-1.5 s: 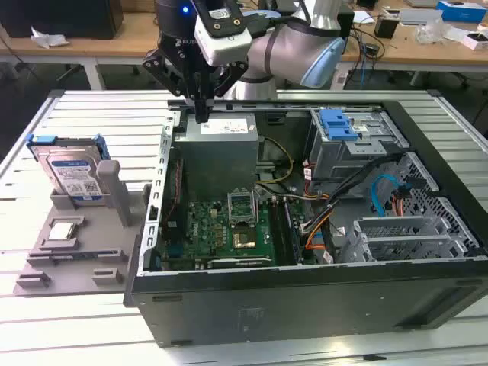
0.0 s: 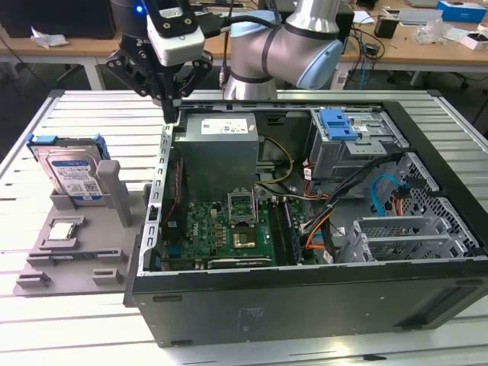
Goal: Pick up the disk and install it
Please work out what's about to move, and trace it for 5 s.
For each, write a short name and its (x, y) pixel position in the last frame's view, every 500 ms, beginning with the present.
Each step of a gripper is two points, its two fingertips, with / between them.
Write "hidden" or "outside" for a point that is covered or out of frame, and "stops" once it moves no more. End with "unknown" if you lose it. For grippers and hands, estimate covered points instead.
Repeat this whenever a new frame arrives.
gripper: (178, 120)/(178, 120) (168, 120)/(167, 120) (160, 120)/(160, 120) (153, 120)/(153, 120) (143, 120)/(142, 120) (134, 120)/(133, 120) (121, 121)/(121, 120) (110, 121)/(110, 121) (99, 121)/(99, 121) (91, 121)/(90, 121) (79, 121)/(78, 121)

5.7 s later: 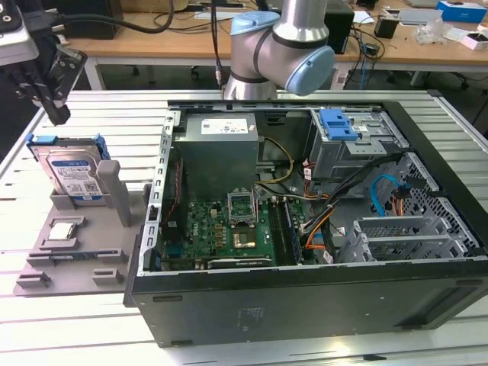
gripper: (65, 121)/(65, 121) (57, 121)/(57, 121) (50, 121)/(49, 121) (43, 121)/(43, 121) (35, 121)/(34, 121) (29, 121)/(28, 121) (21, 121)/(21, 121) (12, 121)/(11, 121) (4, 121)/(3, 121) stops

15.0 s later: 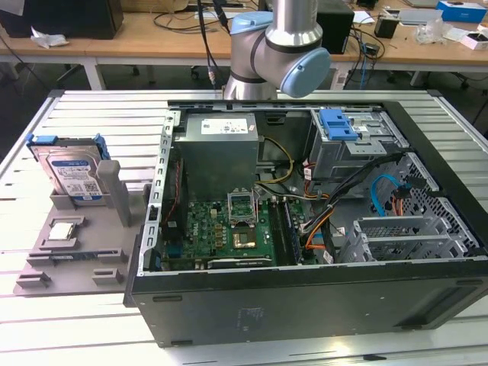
gripper: outside outside outside outside outside outside outside outside (5, 108)/outside (11, 106)/outside (16, 106)/(2, 126)

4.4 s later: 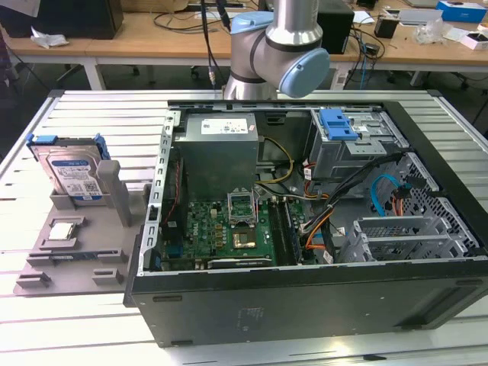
gripper: (10, 106)/outside (14, 106)/(1, 126) (22, 107)/(9, 126) (27, 108)/(14, 128) (33, 113)/(22, 133) (39, 118)/(27, 138) (46, 122)/(35, 141) (51, 124)/(41, 143) (54, 128)/(45, 147) (58, 134)/(49, 153) (63, 141)/(55, 160)

